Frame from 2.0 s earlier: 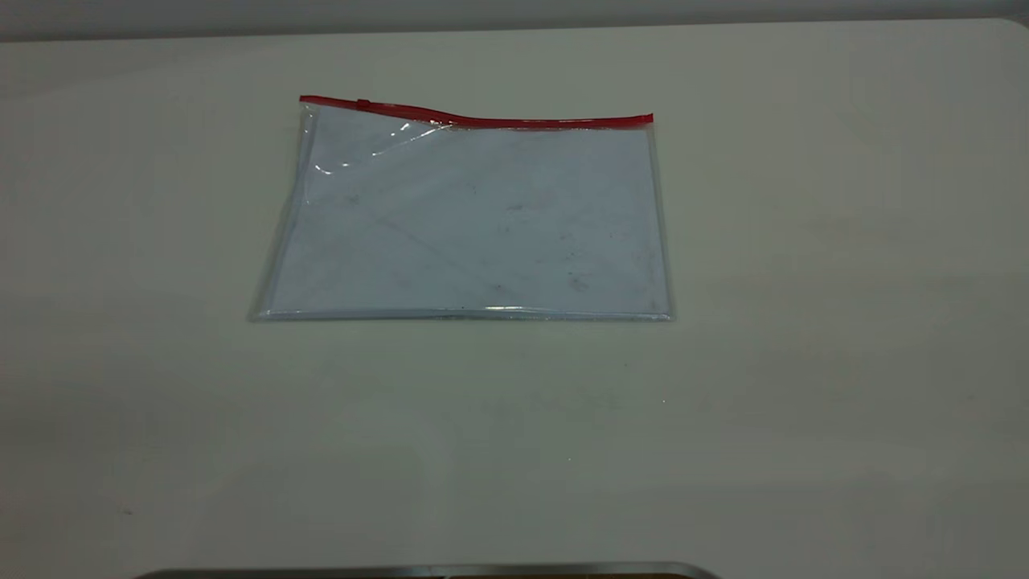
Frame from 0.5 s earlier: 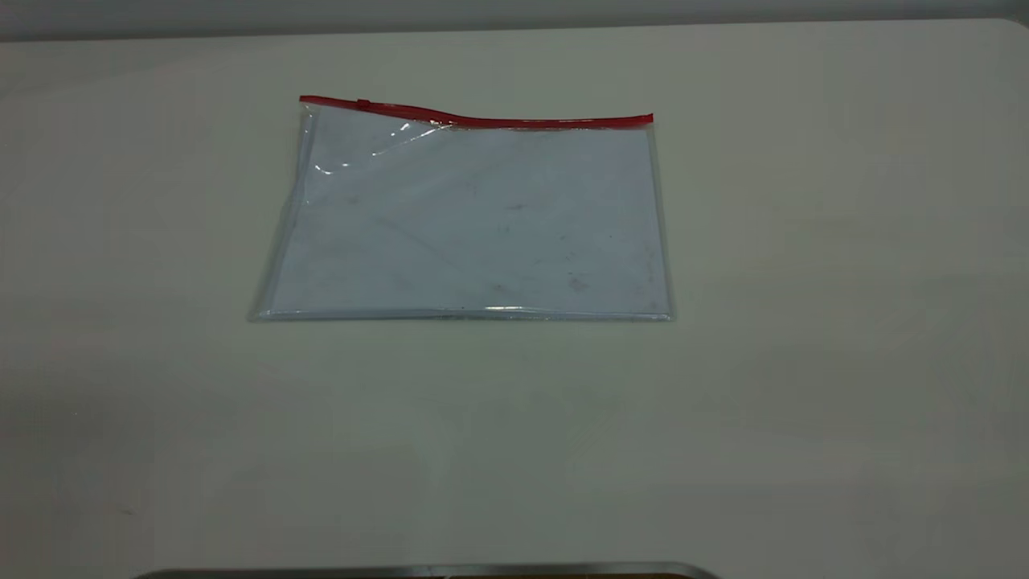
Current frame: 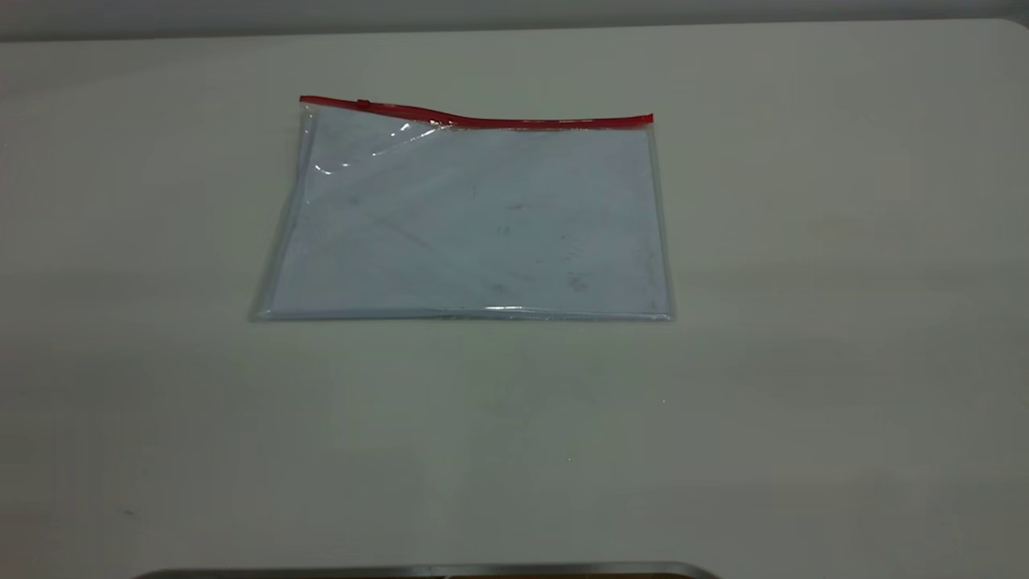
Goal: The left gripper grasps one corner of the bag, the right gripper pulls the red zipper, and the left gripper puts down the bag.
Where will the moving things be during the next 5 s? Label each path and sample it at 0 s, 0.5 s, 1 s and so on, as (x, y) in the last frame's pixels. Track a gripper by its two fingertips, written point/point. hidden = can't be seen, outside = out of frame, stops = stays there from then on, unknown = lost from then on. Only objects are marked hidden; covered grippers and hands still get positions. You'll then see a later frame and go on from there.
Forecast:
clear plastic bag with red zipper: (469, 217) (469, 217) (469, 217) (469, 217) (469, 217) (469, 213) (460, 199) (463, 232) (475, 262) (476, 276) (476, 279)
robot's left gripper: outside outside outside/(38, 16) (159, 62)/(210, 57) (284, 121)/(318, 110) (332, 154)/(353, 147) (347, 92)/(349, 93) (351, 120)/(351, 122) (385, 146)/(384, 148) stops
robot's right gripper: outside outside outside (605, 28)/(649, 29) (599, 22)/(643, 26) (600, 20)/(644, 24) (545, 20)/(581, 22) (446, 12)/(471, 16) (384, 91)/(409, 91) (383, 48)/(403, 49) (420, 98)/(441, 93)

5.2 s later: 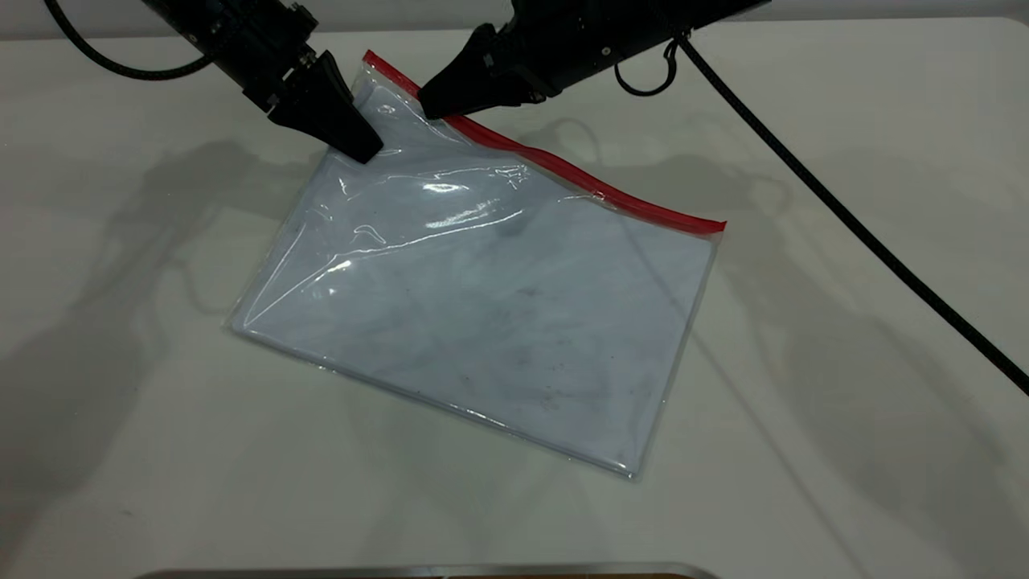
clear plastic bag with red zipper: (476, 280) (476, 280) (474, 273) (466, 243) (452, 209) (432, 191) (424, 188) (429, 195) (436, 221) (440, 238) (441, 241)
robot's left gripper: (383, 152)/(382, 154) (383, 152)/(382, 154) (387, 138)/(387, 140) (381, 97)/(382, 98) (387, 42)/(387, 43) (357, 24)/(357, 25) (357, 24)/(357, 25) (351, 26)/(353, 24) (345, 33)/(358, 6) outside outside
robot's right gripper: (419, 106)/(441, 103) (427, 107)/(430, 107) (427, 106)/(428, 105) (458, 83)/(460, 82) (515, 92)/(516, 92) (618, 164)/(620, 163) (675, 212)/(676, 210) (638, 78)/(651, 72) outside outside outside

